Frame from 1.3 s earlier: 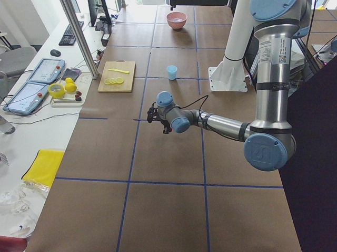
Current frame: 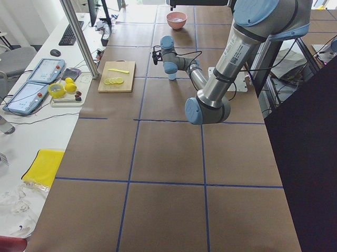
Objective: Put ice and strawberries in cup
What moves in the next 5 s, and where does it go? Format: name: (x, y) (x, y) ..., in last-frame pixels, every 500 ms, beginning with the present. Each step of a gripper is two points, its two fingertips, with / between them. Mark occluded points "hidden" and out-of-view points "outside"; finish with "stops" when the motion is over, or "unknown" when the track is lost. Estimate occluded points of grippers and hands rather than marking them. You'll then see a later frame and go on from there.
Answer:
left gripper: (170, 67)/(172, 65) (171, 66)/(172, 63) (171, 65)/(173, 63) (172, 65)/(173, 63) (172, 67)/(174, 64) (171, 79)/(172, 78) (162, 115)/(164, 112) (152, 152)/(155, 148) (156, 163)/(158, 160) (159, 175)/(162, 172) (163, 184)/(165, 181)

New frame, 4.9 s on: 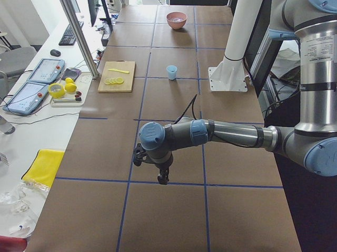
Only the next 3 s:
left gripper: (162, 184)/(164, 181) (165, 184)/(167, 181) (166, 182)/(168, 179) (164, 179)/(166, 176) (161, 177)/(164, 173) (159, 174)/(162, 171) (159, 174)/(162, 170)

